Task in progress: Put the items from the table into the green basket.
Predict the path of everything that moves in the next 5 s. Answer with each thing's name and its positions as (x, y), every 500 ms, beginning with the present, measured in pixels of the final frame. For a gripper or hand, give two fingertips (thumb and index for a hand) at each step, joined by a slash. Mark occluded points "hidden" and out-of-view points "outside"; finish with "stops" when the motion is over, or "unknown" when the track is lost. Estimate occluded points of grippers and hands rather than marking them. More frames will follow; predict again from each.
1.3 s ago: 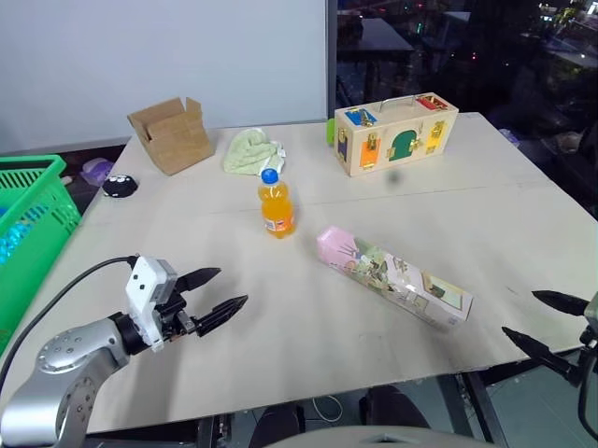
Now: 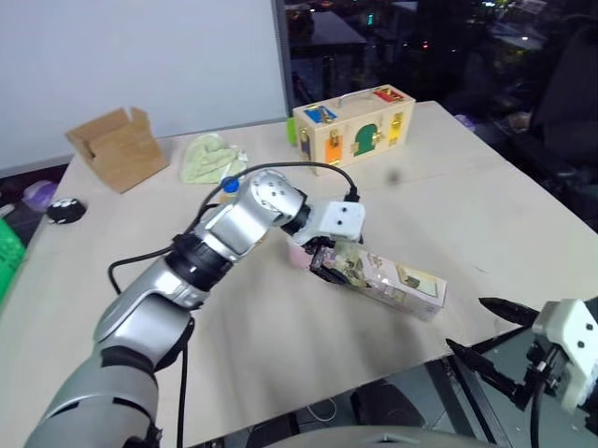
long pink printed carton: (366, 274) (347, 267) (335, 261) (326, 253) (312, 187) (299, 120) (235, 47) (125, 99) (15, 152) (4, 230) hidden
orange soda bottle with blue cap: (237, 209) (215, 215) (206, 217) (206, 216) (223, 212) (239, 209) (251, 206) (281, 199) (311, 192) (304, 193) (305, 194)
left gripper: (359, 252)/(349, 284) (353, 250)/(347, 280) (347, 244)/(346, 275) (342, 236)/(345, 267) (329, 159)/(336, 183) (317, 82)/(328, 99) (245, 0)/(260, 6) (130, 34)/(140, 63) (16, 67)/(21, 119) outside outside
right gripper: (478, 299)/(446, 339) (484, 287)/(448, 323) (486, 271)/(448, 305) (491, 257)/(451, 287) (472, 212)/(442, 246) (454, 167)/(433, 206) (421, 124)/(410, 168) (388, 120)/(380, 166) (354, 117)/(349, 164) (348, 122)/(344, 174) (347, 133)/(344, 185)

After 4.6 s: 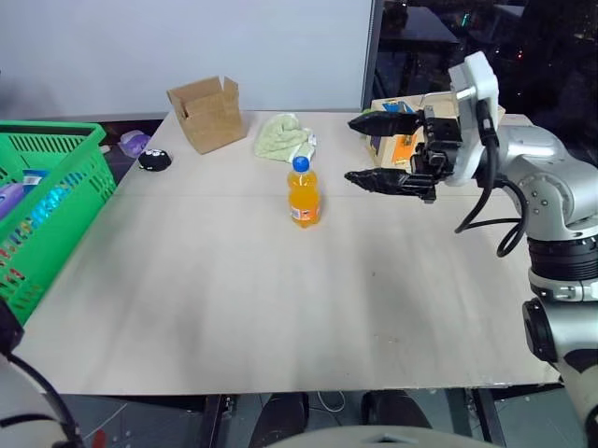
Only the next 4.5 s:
long pink printed carton: (3, 248) hidden (1, 202) hidden hidden hidden (6, 215) (39, 205) (15, 209) (6, 218)
orange soda bottle with blue cap: (303, 193) (305, 194) (294, 196) (287, 199) (285, 198) (202, 173) (5, 110) hidden (24, 278) (12, 295)
left gripper: outside outside (226, 209)/(249, 231) (262, 199)/(286, 220) (275, 193)/(298, 212) (196, 159)/(213, 174) (0, 79)/(5, 85) outside outside (209, 170)/(240, 188)
right gripper: (348, 123)/(344, 175) (347, 136)/(344, 188) (377, 157)/(367, 201) (400, 174)/(387, 217) (408, 181)/(392, 223) (382, 163)/(366, 208) (321, 118)/(303, 167) (306, 130)/(295, 189) (313, 141)/(303, 199) (398, 175)/(376, 213)
human hand: outside outside outside outside outside outside outside (44, 64)/(40, 79) (18, 71)/(13, 88) outside

